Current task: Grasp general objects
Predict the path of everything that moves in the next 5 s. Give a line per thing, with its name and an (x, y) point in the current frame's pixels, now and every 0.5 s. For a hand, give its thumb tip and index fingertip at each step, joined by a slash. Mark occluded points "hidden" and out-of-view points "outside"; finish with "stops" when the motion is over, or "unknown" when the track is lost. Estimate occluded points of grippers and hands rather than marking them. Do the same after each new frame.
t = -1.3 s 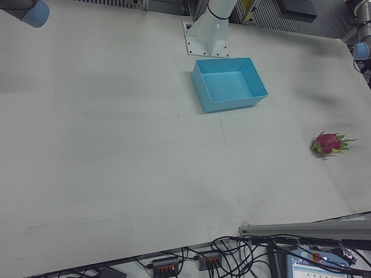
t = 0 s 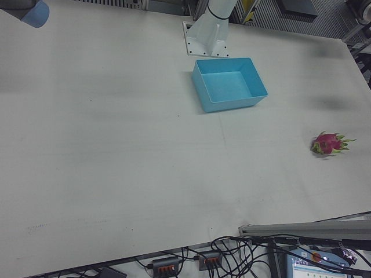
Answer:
robot hand: outside outside outside outside outside (334, 111)/(356, 152) (325, 112)/(351, 151) (312, 114)/(342, 149) (305, 115)/(338, 147) (305, 116)/(341, 147) (306, 116)/(345, 146)

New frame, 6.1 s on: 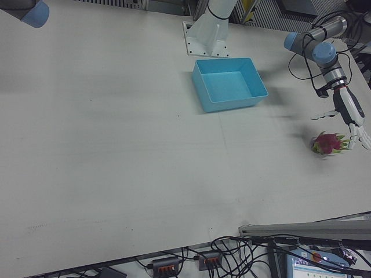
robot hand: (311, 119)/(350, 149) (308, 112)/(350, 144) (305, 104)/(350, 138) (311, 105)/(348, 129) (317, 109)/(348, 124) (320, 119)/(359, 135) (328, 121)/(365, 143) (335, 123)/(370, 150) (331, 124)/(361, 153) (325, 125)/(351, 156) (321, 126)/(344, 156)

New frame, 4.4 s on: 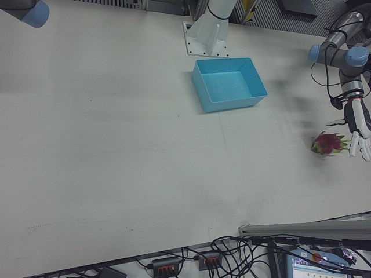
robot hand: (326, 125)/(352, 156) (321, 126)/(345, 156) (317, 127)/(337, 155) (312, 129)/(330, 155) (312, 131)/(334, 162) (311, 132)/(335, 163) (312, 132)/(329, 156) (312, 132)/(326, 152) (312, 131)/(326, 150) stops

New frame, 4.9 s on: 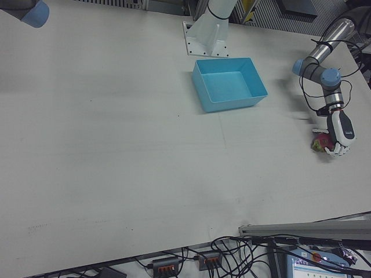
dragon fruit: (327, 142) (335, 139) (343, 130) (352, 120) (360, 109) (328, 83) (297, 61) (279, 54) (260, 48) (242, 61) (225, 76)
robot hand: (312, 130)/(325, 148) (316, 127)/(334, 145) (326, 114)/(346, 133) (338, 97)/(358, 117) (351, 80)/(370, 102) (326, 56)/(339, 76) (301, 35)/(308, 53) (285, 30)/(288, 47) (269, 24)/(267, 41) (266, 22)/(262, 40) (263, 22)/(260, 41)

